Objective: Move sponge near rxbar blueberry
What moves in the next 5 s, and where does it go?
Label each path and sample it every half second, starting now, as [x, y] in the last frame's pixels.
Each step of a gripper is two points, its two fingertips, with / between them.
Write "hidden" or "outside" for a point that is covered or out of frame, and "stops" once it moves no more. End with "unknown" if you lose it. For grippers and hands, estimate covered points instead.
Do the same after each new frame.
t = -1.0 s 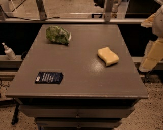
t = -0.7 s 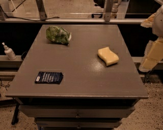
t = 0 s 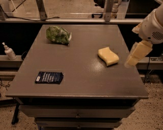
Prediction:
yellow sponge: [108, 56] [108, 56] [108, 56] [108, 55] [107, 54] [105, 55] [98, 57] [90, 59] [81, 63] [67, 67] [59, 66]
robot gripper with yellow fingers: [127, 66]/[133, 30] [117, 68]/[128, 41] [111, 66]/[122, 47] [107, 64]/[117, 49] [104, 61]/[112, 51] [104, 60]/[109, 53] [98, 61]/[103, 54] [91, 64]/[95, 56] [83, 69]/[86, 59] [70, 73]/[73, 63] [62, 72]/[65, 63]

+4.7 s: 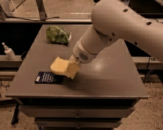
yellow sponge: [63, 68] [57, 65] [56, 63] [58, 62] [61, 62] [63, 62] [65, 62] [64, 62] [62, 64] stops
robot gripper with yellow fingers: [66, 74]/[69, 64] [60, 72]/[63, 62] [58, 69]/[61, 60] [60, 68]/[63, 59] [63, 68]/[65, 59] [65, 74]/[70, 56] [67, 79]/[74, 52] [68, 84]/[75, 54] [66, 88]/[72, 56] [70, 85]/[75, 52] [81, 70]/[84, 42]

